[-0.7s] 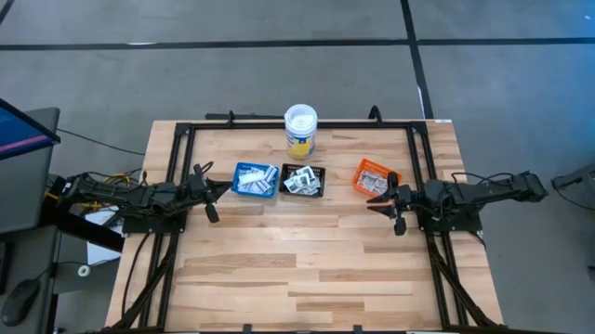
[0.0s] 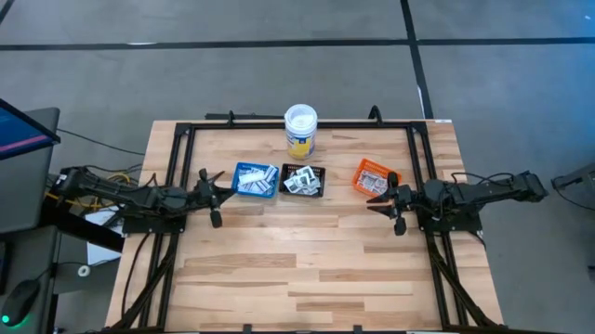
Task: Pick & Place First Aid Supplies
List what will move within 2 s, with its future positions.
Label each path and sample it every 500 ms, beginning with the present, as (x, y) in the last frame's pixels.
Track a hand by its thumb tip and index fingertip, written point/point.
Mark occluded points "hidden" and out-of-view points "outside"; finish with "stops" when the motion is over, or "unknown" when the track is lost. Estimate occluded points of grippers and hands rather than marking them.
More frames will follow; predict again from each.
human hand: outside (33, 308)/(6, 298) (34, 303)/(16, 293) stops

